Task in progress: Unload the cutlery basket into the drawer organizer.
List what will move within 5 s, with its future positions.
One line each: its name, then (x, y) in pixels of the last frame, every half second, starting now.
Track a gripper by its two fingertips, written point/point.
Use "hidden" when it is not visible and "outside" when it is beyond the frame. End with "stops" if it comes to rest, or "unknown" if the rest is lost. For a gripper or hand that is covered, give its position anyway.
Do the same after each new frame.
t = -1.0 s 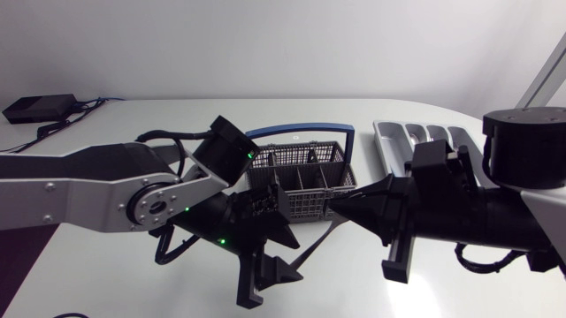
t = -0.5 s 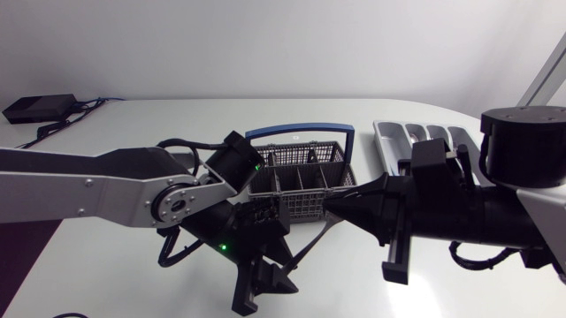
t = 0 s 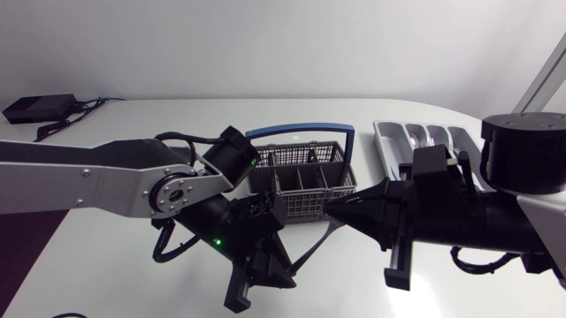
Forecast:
metal fork: (322, 240) (324, 243) (324, 236) (330, 193) (341, 165) (338, 147) (333, 137) (360, 133) (406, 128) (453, 124) (464, 128)
robot's left gripper: (296, 277)/(295, 290) (294, 284)/(294, 286) (294, 274)/(294, 274) (300, 226)/(300, 226) (316, 201)/(316, 201) (317, 185)/(317, 185) (316, 180)/(316, 180) (311, 173)/(319, 180) (275, 144)/(301, 165) (232, 138)/(258, 159) (226, 153)/(251, 174)
robot's right gripper: (324, 208)/(324, 208) (325, 212)/(325, 211) (335, 202)/(359, 171) (357, 172)/(389, 153) (340, 160)/(367, 150) (329, 145)/(345, 142) (320, 141)/(327, 140) (319, 141)/(320, 141) (367, 138)/(368, 138) (446, 129)/(447, 129) (465, 128)/(466, 128)

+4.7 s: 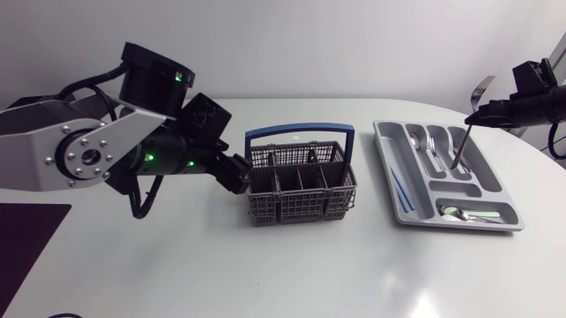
metal fork: (471, 122) (459, 132) (447, 143) (438, 154) (438, 154) (438, 154) hidden hidden hidden (438, 154) (438, 154)
gray cutlery basket with blue handle: (300, 178) (300, 178) (300, 178) (300, 178) (300, 178) (298, 178) (288, 177) stops
robot's left gripper: (228, 145)/(254, 166) (222, 151)/(247, 172) (218, 157)/(243, 178) (214, 156)/(240, 177) (215, 167)/(239, 186) (221, 179)/(243, 197) (212, 175)/(234, 193) (216, 178)/(237, 196) (215, 176)/(238, 195) (178, 139)/(213, 160) (129, 139)/(170, 159)
robot's right gripper: (463, 124)/(464, 124) (458, 141)/(459, 141) (443, 149)/(444, 149) (435, 157)/(447, 157) (402, 152)/(426, 147) (350, 178)/(374, 168) (338, 193)/(362, 181) (340, 189)/(364, 178) (342, 188)/(369, 175) (377, 168)/(412, 155) (421, 155)/(466, 142)

